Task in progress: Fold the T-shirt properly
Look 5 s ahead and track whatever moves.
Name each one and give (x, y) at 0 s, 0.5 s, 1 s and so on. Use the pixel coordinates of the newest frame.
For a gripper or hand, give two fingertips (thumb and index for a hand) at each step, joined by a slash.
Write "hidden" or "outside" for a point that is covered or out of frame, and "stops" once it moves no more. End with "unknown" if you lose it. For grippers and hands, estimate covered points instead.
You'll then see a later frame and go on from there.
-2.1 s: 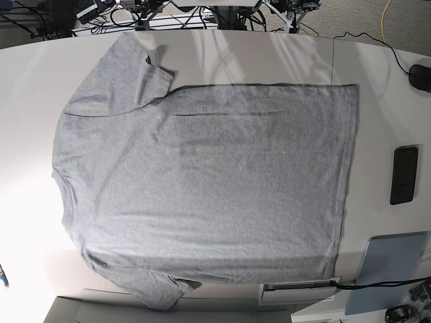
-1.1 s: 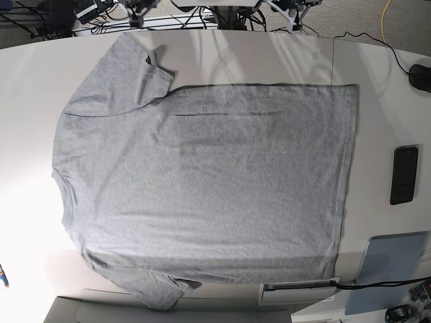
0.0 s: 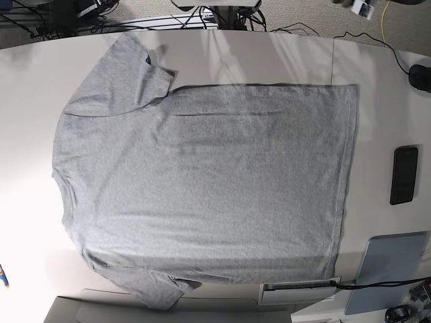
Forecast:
robot's left gripper: (345, 6)/(337, 2) (369, 68)/(361, 60) (344, 109)/(333, 95) (342, 105)/(333, 91) (350, 107)/(342, 94) (345, 95)/(344, 94) (340, 94)/(339, 93) (340, 95)/(339, 93) (340, 95)/(339, 93) (340, 95)/(339, 93) (342, 92)/(341, 90)
robot's right gripper: outside (97, 17)/(88, 24) (84, 56)/(76, 63) (74, 63)/(67, 71) (75, 66)/(67, 74) (78, 70)/(71, 79) (77, 62)/(74, 71) (92, 58)/(87, 76) (91, 68)/(86, 86) (99, 84)/(95, 96) (92, 83)/(92, 84)

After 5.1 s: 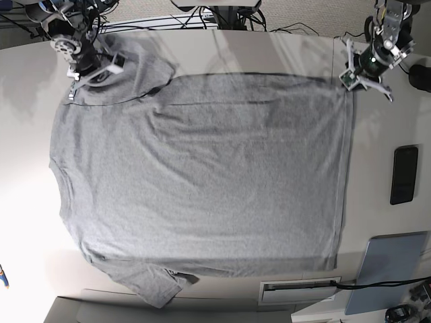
grey T-shirt: (196, 171) (203, 151) (206, 150) (206, 164) (207, 174) (208, 179) (208, 180) (208, 180) (208, 180) (207, 177) (204, 162)
robot's left gripper: (342, 83)/(341, 82) (355, 49)/(353, 48) (357, 66)/(355, 65) (364, 110)/(363, 109) (361, 134)/(360, 133) (368, 147)/(366, 146) (369, 152)/(367, 151) (373, 154)/(363, 149) (355, 135)/(354, 134) (343, 123)/(342, 123) (352, 91)/(351, 91)
robot's right gripper: (90, 76)/(90, 77) (89, 53)/(88, 54) (76, 61)/(76, 62) (69, 112)/(68, 112) (80, 144)/(79, 145) (85, 168)/(84, 169) (87, 174)/(86, 175) (92, 168)/(84, 178) (72, 157)/(72, 157) (84, 132)/(84, 132) (81, 83)/(81, 83)

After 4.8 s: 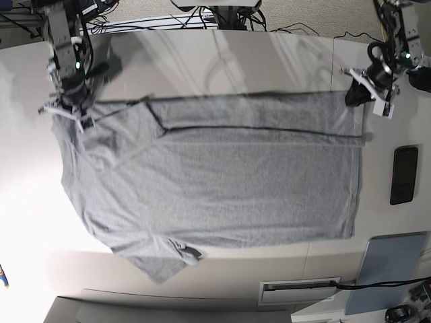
grey T-shirt: (205, 172) (202, 146) (207, 129) (211, 124) stops
human hand: outside outside outside outside outside outside outside (13, 119)/(19, 116) (12, 121)/(31, 129) (9, 122)/(20, 124) (5, 118)/(11, 116)
robot's left gripper: (351, 101)/(350, 101) (352, 73)/(352, 73) (364, 51)/(364, 51) (370, 56)/(369, 56) (370, 56)/(369, 56) (377, 76)/(366, 69) (384, 162)/(366, 158) (378, 200)/(361, 199) (370, 196)/(354, 193) (368, 199)/(352, 196) (362, 195)/(345, 193)
robot's right gripper: (84, 105)/(84, 105) (75, 59)/(75, 59) (72, 49)/(71, 49) (74, 66)/(74, 66) (70, 49)/(70, 49) (63, 91)/(62, 91) (68, 136)/(54, 141) (65, 134)/(51, 137) (75, 131)/(62, 135) (96, 131)/(82, 135) (96, 130)/(82, 135)

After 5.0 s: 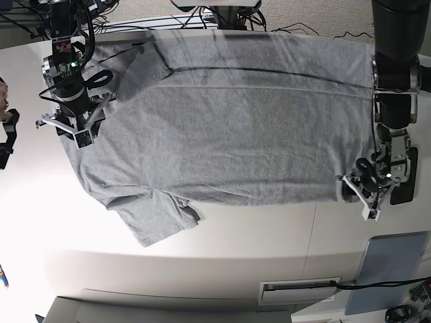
grey T-shirt: (211, 124) (211, 124) (211, 124) (211, 124) (211, 125) (213, 128) (215, 109) (217, 98) (217, 94) stops
robot's left gripper: (362, 195)/(346, 193) (355, 195)/(354, 195) (355, 195)/(354, 195) (355, 195)/(354, 195) (354, 197)/(353, 197) (362, 196)/(361, 196) (368, 159)/(367, 159) (375, 135)/(374, 135) (378, 129)/(376, 129) (376, 130)/(375, 130) (375, 120)/(374, 119)
robot's right gripper: (96, 130)/(82, 135) (91, 154)/(77, 157) (95, 205)/(83, 206) (121, 205)/(110, 206) (113, 206)/(112, 206) (106, 220)/(105, 220) (89, 169)/(88, 169) (86, 124)/(85, 124) (87, 102)/(86, 102) (87, 95)/(85, 95) (82, 95)/(81, 95)

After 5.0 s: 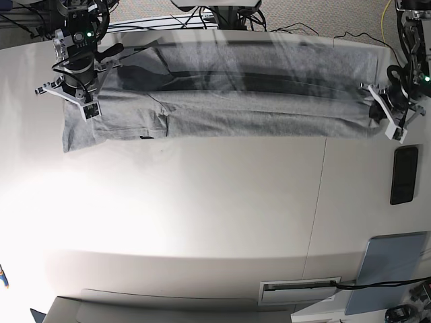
grey T-shirt: (218, 91) (218, 90) (218, 90) (219, 90) (222, 90) (225, 90) (230, 91) (236, 92) stops
robot's left gripper: (375, 119)/(374, 118) (376, 115)/(375, 115) (376, 115)/(375, 115) (376, 111)/(370, 109) (384, 105)/(369, 103) (369, 103)/(367, 103) (393, 112)/(390, 112) (402, 105)/(390, 106) (394, 103)/(382, 104) (394, 101)/(392, 101) (360, 110)/(357, 110)
robot's right gripper: (82, 95)/(81, 95) (82, 84)/(81, 84) (83, 83)/(82, 83) (94, 80)/(80, 86) (95, 86)/(81, 92) (96, 87)/(81, 93) (97, 91)/(83, 97) (97, 91)/(83, 97) (98, 92)/(83, 98) (98, 93)/(84, 98) (99, 96)/(85, 101)

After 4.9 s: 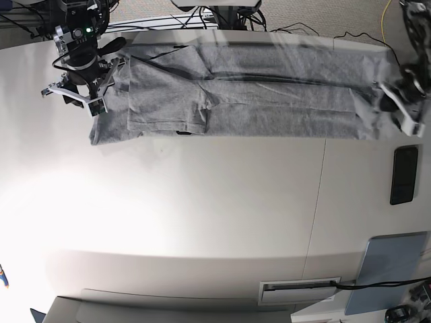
grey T-shirt: (242, 92) (220, 91) (211, 91) (205, 90) (201, 90) (201, 90) (201, 90) (201, 90) (201, 90) (199, 90) (152, 102)
robot's left gripper: (382, 110)/(379, 109) (282, 97)/(279, 95) (248, 104)/(245, 102) (228, 110)/(214, 97) (244, 115)/(234, 108) (212, 63)/(205, 54) (266, 103)/(257, 96) (273, 104)/(263, 96) (273, 104)/(263, 96) (273, 104)/(264, 96) (282, 106)/(272, 99)
robot's right gripper: (99, 95)/(85, 100) (99, 96)/(84, 102) (99, 96)/(84, 102) (99, 97)/(85, 102) (99, 97)/(85, 102) (90, 99)/(76, 105) (76, 90)/(49, 92) (118, 91)/(97, 92) (147, 90)/(127, 92) (137, 88)/(134, 89) (70, 104)/(66, 104)

